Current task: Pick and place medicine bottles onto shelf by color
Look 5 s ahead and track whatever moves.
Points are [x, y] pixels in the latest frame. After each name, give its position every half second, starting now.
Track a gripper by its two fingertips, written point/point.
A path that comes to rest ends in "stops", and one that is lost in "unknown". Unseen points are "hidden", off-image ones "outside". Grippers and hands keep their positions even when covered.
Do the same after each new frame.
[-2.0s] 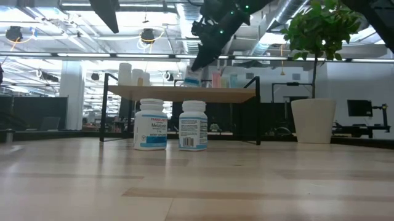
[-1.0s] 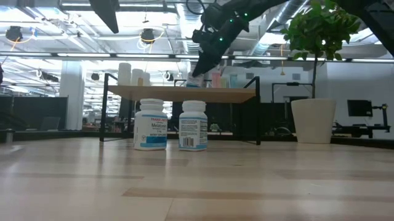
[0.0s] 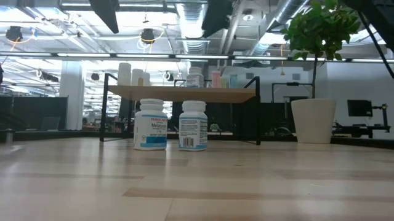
robot's right gripper: [202, 30]/[204, 38] [242, 20]/[239, 31] [242, 47]/[241, 57] [210, 67]/[207, 72] [199, 101]/[188, 94] [203, 115]/[190, 105] [197, 122]/[185, 112] [197, 120]/[187, 115] [186, 113]/[192, 119] [183, 111]/[193, 120] [194, 118]/[186, 114]

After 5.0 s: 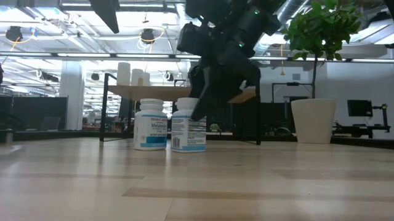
white medicine bottle with blue label: [189, 125] [188, 121] [186, 93] [187, 63] [187, 68] [185, 73] stops
robot's left gripper: [116, 33]/[113, 27] [116, 33]/[113, 27] [116, 33]/[113, 27] [116, 33]/[113, 27] [117, 33]/[114, 27] [117, 33]/[114, 27] [117, 33]/[114, 27] [117, 33]/[114, 27] [125, 29]/[123, 23] [139, 39]/[139, 33] [132, 79]/[132, 76]
robot's right gripper: [194, 118]/[186, 114] [187, 113]/[186, 114] [186, 73]/[188, 79] [182, 48]/[185, 51] [185, 55]/[188, 58] [182, 63]/[185, 66] [181, 62]/[186, 66] [182, 46]/[186, 50] [242, 24]/[245, 34] [309, 10]/[310, 24] [317, 28]/[316, 41]

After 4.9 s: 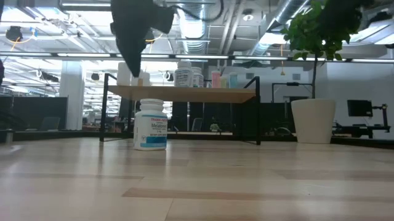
white medicine bottle with blue label: [151, 125] [151, 125] [151, 125] [151, 125] [151, 125] [151, 125] [163, 130] [187, 138] stops
robot's left gripper: [136, 75]/[137, 71] [127, 79]/[129, 76] [141, 78]/[148, 74] [150, 76]/[160, 71] [154, 75]/[165, 69] [147, 94]/[159, 90] [142, 102]/[157, 102] [148, 115]/[165, 117] [164, 113]/[182, 112] [165, 113]/[182, 112] [171, 105]/[186, 107]
robot's right gripper: [317, 20]/[315, 35] [315, 66]/[314, 71] [332, 33]/[323, 49] [322, 25]/[311, 38] [308, 56]/[300, 64] [312, 62]/[301, 69] [312, 62]/[301, 70] [312, 63]/[301, 71] [312, 62]/[301, 70] [312, 60]/[301, 72] [309, 58]/[302, 76]

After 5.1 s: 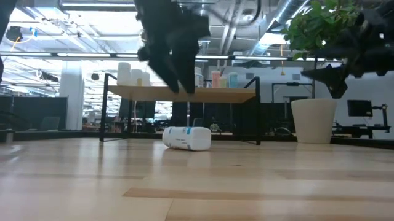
white medicine bottle with blue label: [187, 139] [187, 139] [187, 139] [187, 139] [187, 139] [193, 139] [202, 139] [206, 139] [209, 139] [211, 139] [213, 139]
robot's left gripper: [176, 94]/[189, 95] [141, 58]/[140, 64] [113, 56]/[112, 54] [128, 96]/[134, 96] [146, 132]/[154, 136] [167, 126]/[175, 128] [174, 114]/[181, 116] [172, 134]/[180, 138] [185, 125]/[193, 126] [175, 114]/[181, 117] [173, 126]/[179, 129]
robot's right gripper: [307, 56]/[301, 75] [292, 39]/[290, 54] [245, 80]/[247, 89] [200, 99]/[204, 102] [191, 114]/[195, 115] [198, 123]/[202, 123] [205, 118]/[208, 119] [214, 121]/[217, 122] [221, 127]/[223, 127] [225, 125]/[227, 125] [223, 115]/[225, 115]

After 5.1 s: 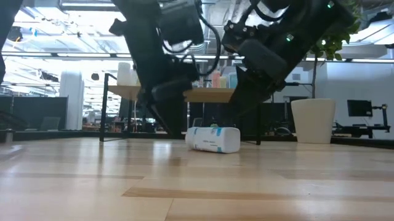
white medicine bottle with blue label: [213, 139] [216, 139] [216, 140] [221, 136] [228, 130] [217, 138] [210, 140] [204, 139] stops
robot's left gripper: [171, 131]/[177, 134] [181, 134]/[188, 137] [190, 127]/[198, 130] [196, 113]/[203, 114] [191, 110]/[197, 112] [196, 112]/[203, 113] [194, 125]/[201, 128] [176, 108]/[181, 113] [159, 104]/[161, 109] [148, 108]/[144, 115] [161, 103]/[158, 107]
robot's right gripper: [225, 117]/[228, 117] [232, 123]/[234, 122] [233, 140]/[236, 139] [246, 143]/[248, 142] [268, 160]/[268, 158] [257, 152]/[258, 150] [241, 135]/[243, 132] [251, 127]/[253, 124] [276, 139]/[278, 136] [284, 98]/[282, 99] [283, 87]/[281, 92]

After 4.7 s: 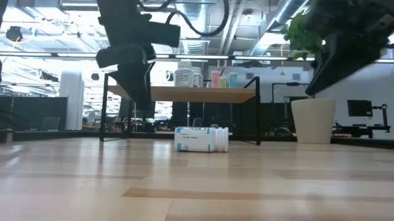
white medicine bottle with blue label: [201, 139] [201, 139] [201, 139] [202, 139] [202, 139] [202, 139] [195, 135] [190, 131] [190, 132] [192, 136] [193, 138]
robot's left gripper: [148, 102]/[145, 109] [176, 101]/[175, 104] [178, 115]/[175, 117] [185, 122]/[185, 122] [188, 127]/[188, 127] [188, 127]/[188, 128] [188, 127]/[188, 128] [176, 130]/[176, 131] [174, 129]/[174, 130] [173, 122]/[172, 122] [172, 121]/[172, 122]
robot's right gripper: [309, 89]/[305, 92] [265, 116]/[264, 118] [241, 127]/[242, 128] [236, 136]/[237, 136] [224, 124]/[225, 125] [237, 132]/[238, 132] [225, 132]/[226, 132] [207, 112]/[209, 112] [205, 108]/[207, 108] [204, 100]/[206, 101] [218, 115]/[220, 114]

